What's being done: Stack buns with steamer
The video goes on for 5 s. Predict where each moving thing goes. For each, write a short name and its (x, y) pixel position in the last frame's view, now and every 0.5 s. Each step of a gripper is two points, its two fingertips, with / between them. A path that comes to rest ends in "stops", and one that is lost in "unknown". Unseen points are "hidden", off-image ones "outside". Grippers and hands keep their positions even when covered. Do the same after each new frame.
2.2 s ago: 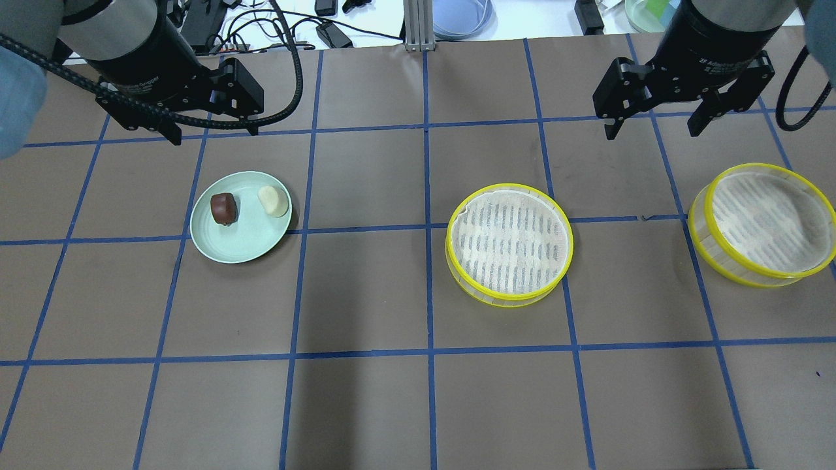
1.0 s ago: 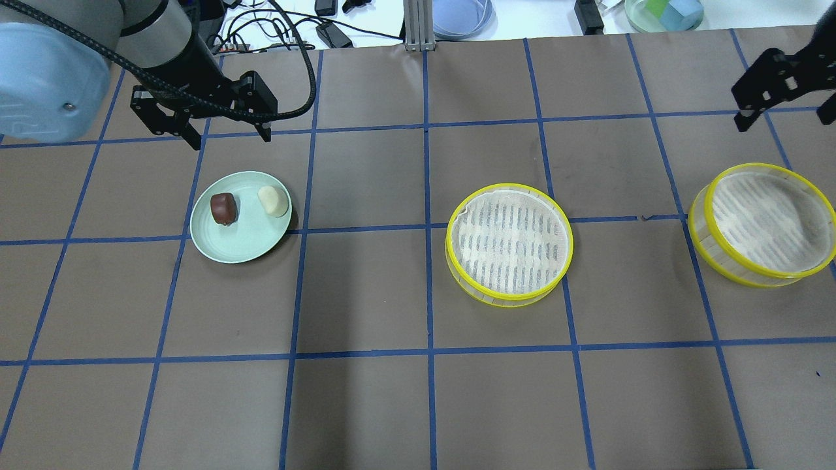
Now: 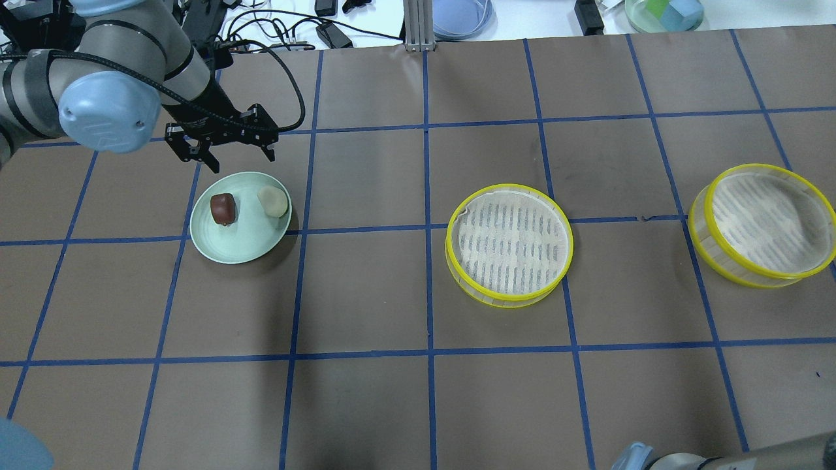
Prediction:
white bun: (273, 201) (273, 201) (273, 201) (272, 201) (267, 201) (277, 196) (349, 195) (425, 203) (460, 210) hidden hidden
yellow-rimmed steamer tray: (763, 225) (763, 225) (763, 225) (761, 224) (776, 210) (797, 195) (795, 193) (792, 194) (780, 191) (757, 186) (734, 186)
robot's left gripper: (221, 171)/(270, 159) (236, 187)/(278, 175) (246, 202)/(287, 190) (252, 206)/(287, 195) (262, 203)/(276, 199) (267, 192)/(271, 191) (348, 192)/(351, 191) (432, 200)/(436, 199) (480, 215)/(485, 214) (480, 220)/(517, 206) (479, 216)/(527, 197)
robot's right gripper: outside (818, 192)/outside (799, 209)/outside (813, 212)/(819, 212) outside outside outside outside outside outside (798, 168)/(807, 167)

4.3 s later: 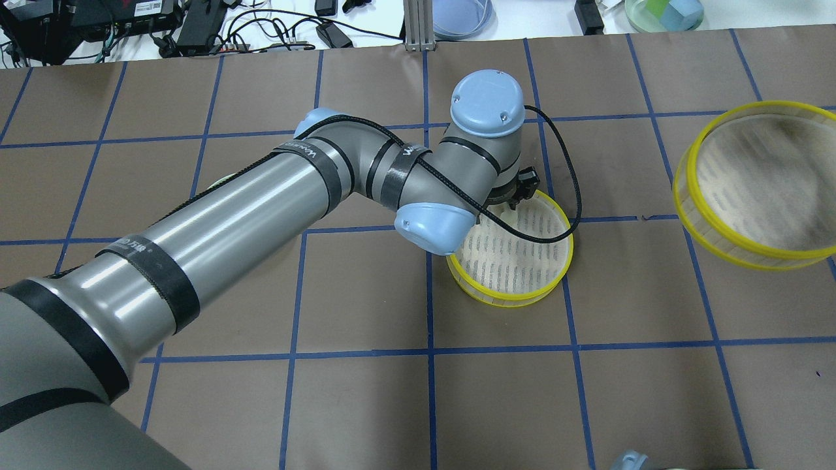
brown bun: hidden hidden hidden hidden (223, 209) (223, 209) (223, 209) (224, 209) (226, 209) (225, 207) (235, 193)
yellow-rimmed steamer tray: (764, 185) (741, 186) (718, 187) (655, 190) (562, 199) (530, 213) (524, 227) (519, 229) stops
robot's left gripper: (480, 218)/(508, 208) (479, 218)/(527, 199) (470, 207)/(519, 187) (407, 173)/(456, 153) (284, 161)/(332, 143) (188, 188)/(235, 174) (192, 212)/(235, 198) (203, 211)/(242, 197) (218, 209)/(235, 203) (221, 204)/(225, 203) (228, 192)/(232, 191)
robot's right gripper: outside (811, 169)/(819, 168) (788, 169)/(796, 168) (729, 169)/(737, 169) (623, 187)/(630, 187) (587, 207)/(593, 206) (582, 217)/(588, 216) (578, 220)/(583, 219) (574, 217)/(580, 217) (571, 222)/(581, 221) (565, 203)/(606, 198)

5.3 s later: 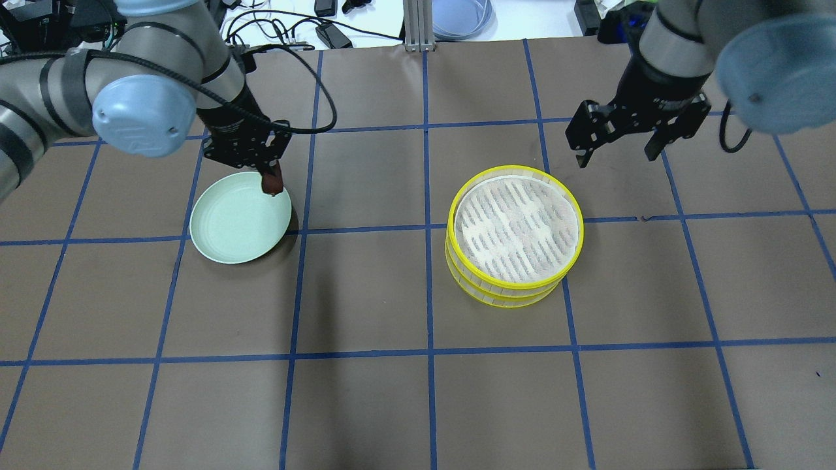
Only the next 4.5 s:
brown bun: (272, 179) (388, 186) (466, 209) (496, 222) (487, 223) stops
robot's left gripper: (269, 176)/(274, 174) (382, 177)/(386, 175) (475, 202)/(478, 200) (501, 218)/(516, 208) (472, 197)/(518, 164) (442, 176)/(490, 145) (310, 143)/(365, 120) (214, 137)/(279, 122) (197, 142)/(265, 129) (195, 144)/(263, 130)
robot's right gripper: (583, 162)/(646, 156) (619, 90)/(700, 86) (615, 53)/(693, 50) (619, 62)/(698, 58) (615, 69)/(692, 65) (610, 82)/(686, 78) stops

